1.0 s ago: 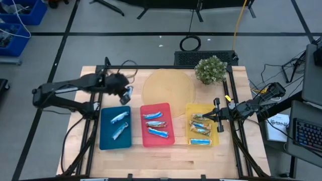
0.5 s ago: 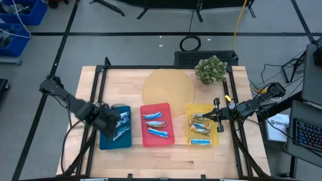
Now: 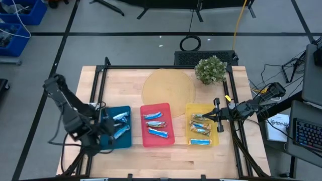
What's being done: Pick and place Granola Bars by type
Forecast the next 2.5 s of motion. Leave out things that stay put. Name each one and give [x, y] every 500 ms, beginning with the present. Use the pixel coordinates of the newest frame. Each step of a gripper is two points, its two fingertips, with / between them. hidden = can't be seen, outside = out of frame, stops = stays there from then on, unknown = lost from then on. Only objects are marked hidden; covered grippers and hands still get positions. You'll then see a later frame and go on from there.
robot's left gripper: [126, 123]/[126, 123] [120, 107]/[120, 107] [123, 109]/[123, 110] [125, 107]/[125, 107] [128, 106]/[128, 106] [128, 108]/[128, 108]

